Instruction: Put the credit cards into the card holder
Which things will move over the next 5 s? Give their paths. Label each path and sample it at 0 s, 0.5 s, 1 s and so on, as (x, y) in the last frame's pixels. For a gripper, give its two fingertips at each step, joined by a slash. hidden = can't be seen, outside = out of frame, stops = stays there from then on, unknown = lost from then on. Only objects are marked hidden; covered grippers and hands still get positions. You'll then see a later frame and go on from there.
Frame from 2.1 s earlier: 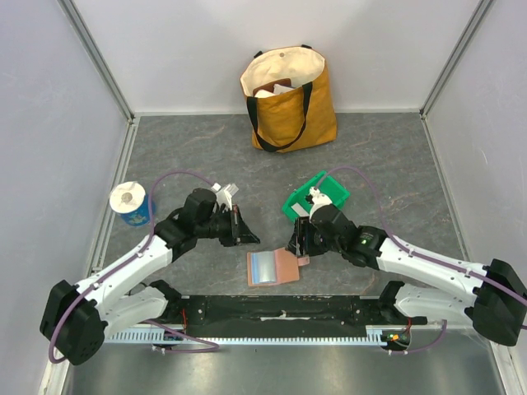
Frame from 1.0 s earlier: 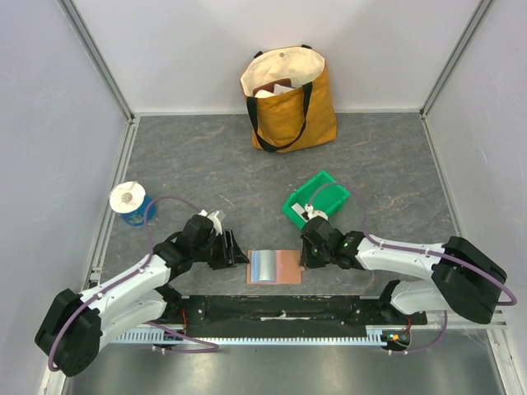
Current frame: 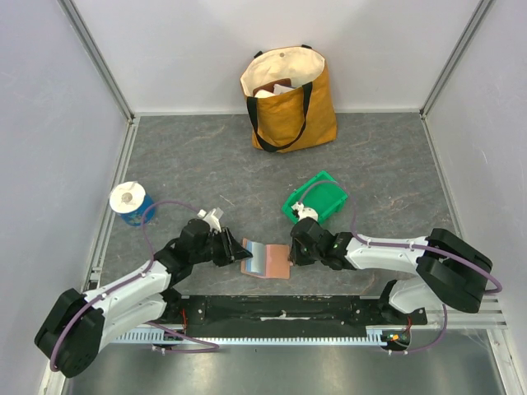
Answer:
brown card holder with clear sleeves: (266, 259) (268, 259) (268, 259) (274, 263) (291, 271) (282, 269) (269, 264) (263, 259) stops
robot's left gripper: (248, 256)/(252, 254) (249, 254)/(251, 253) (251, 252)/(251, 252) (255, 248)/(255, 248) (276, 257)/(276, 257) (269, 254)/(269, 254) (256, 254)/(256, 254) (246, 250)/(246, 250) stops
robot's right gripper: (291, 259)/(291, 259) (291, 259)/(291, 259) (291, 259)/(291, 259) (291, 261)/(305, 258) (301, 240)/(319, 238) (311, 231)/(330, 230) (302, 212)/(322, 209) (299, 205)/(317, 201) (294, 211)/(311, 205) (290, 215)/(306, 209) (290, 214)/(302, 210)

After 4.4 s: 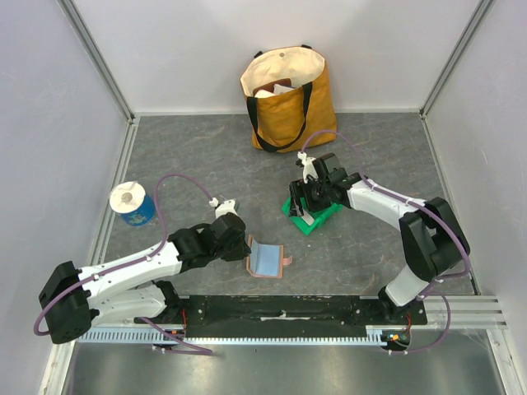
black credit card: hidden hidden hidden (302, 213) (304, 211) (302, 213) (302, 213) (302, 214) (301, 218) (295, 229) (284, 252)
robot's left gripper: (250, 250)/(250, 250) (250, 250)/(250, 250) (252, 250)/(252, 250) (254, 250)/(254, 250) (254, 250)/(254, 250) (253, 250)/(253, 250) (252, 251)/(252, 251) (250, 252)/(250, 252) (244, 259)/(244, 259) (243, 265)/(243, 265) (245, 265)/(245, 265)
robot's right gripper: (290, 214)/(307, 209) (290, 215)/(303, 210) (294, 212)/(300, 210) (297, 208)/(299, 208) (304, 203)/(304, 203) (303, 208)/(304, 208) (301, 210)/(302, 210) (303, 211)/(303, 211) (312, 188)/(312, 188) (293, 234)/(293, 234) (291, 249)/(291, 249)

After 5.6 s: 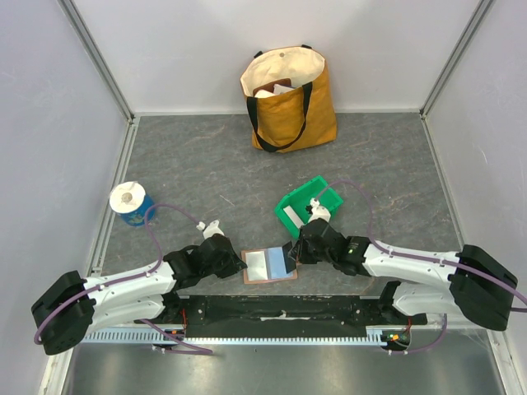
black credit card: (289, 257) (279, 260) (266, 261) (271, 262) (284, 261) (283, 259) (266, 258) (269, 257) (292, 257) (286, 258) (273, 258)
robot's right gripper: (290, 253)/(290, 253) (280, 256)/(280, 256) (266, 256)/(266, 256) (278, 247)/(278, 247) (290, 254)/(290, 254) (286, 256)/(286, 256) (263, 253)/(263, 253) (263, 242)/(263, 242) (293, 253)/(293, 253) (287, 254)/(287, 254) (270, 250)/(270, 250)

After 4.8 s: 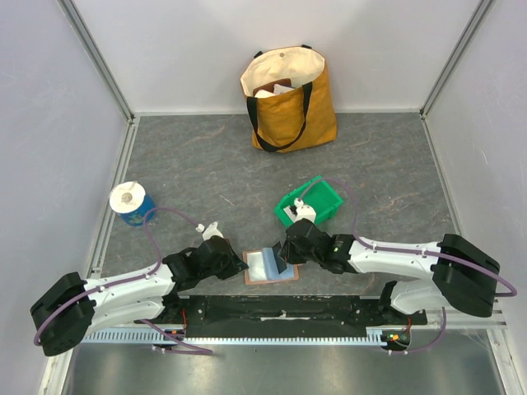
black credit card: (279, 258) (266, 258) (273, 262) (273, 262) (271, 261) (269, 263) (265, 264) (262, 265) (260, 265) stops
robot's right gripper: (280, 253)/(280, 253) (263, 253)/(263, 253) (275, 258)/(275, 258) (275, 258)/(275, 258) (272, 259)/(272, 259) (272, 262)/(272, 262) (267, 261)/(274, 262) (266, 262)/(275, 262) (262, 264)/(266, 263) (265, 255)/(278, 252) (289, 201)/(309, 199)

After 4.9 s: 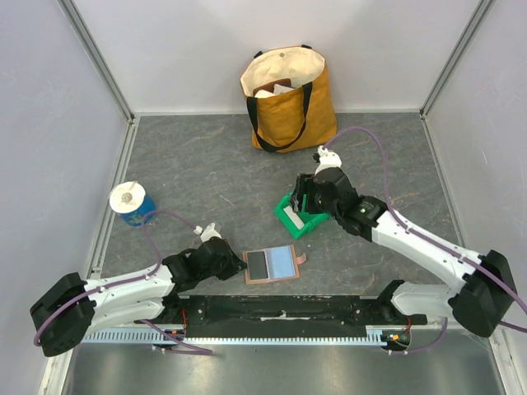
black credit card: hidden hidden hidden hidden hidden hidden (296, 214) (297, 216) (300, 211) (306, 197) (299, 225)
robot's right gripper: (289, 200)/(309, 198) (284, 209)/(303, 204) (281, 219)/(299, 214) (281, 219)/(296, 214) (284, 216)/(294, 213) (290, 213)/(292, 212) (296, 209)/(296, 209) (297, 214)/(298, 214) (299, 214)/(299, 214) (308, 190)/(308, 190) (296, 243)/(296, 243)

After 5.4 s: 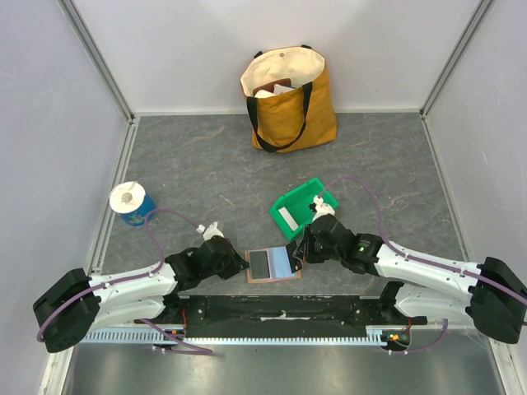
black credit card: (293, 256) (294, 257) (295, 259) (294, 259) (292, 258) (283, 260) (271, 262) (272, 262) (280, 263) stops
robot's right gripper: (295, 254)/(295, 254) (297, 255)/(297, 255) (297, 257)/(297, 257) (295, 258)/(295, 258) (293, 256)/(293, 256) (282, 259)/(282, 259) (269, 260)/(269, 260) (273, 257)/(273, 257) (283, 261)/(283, 261) stops

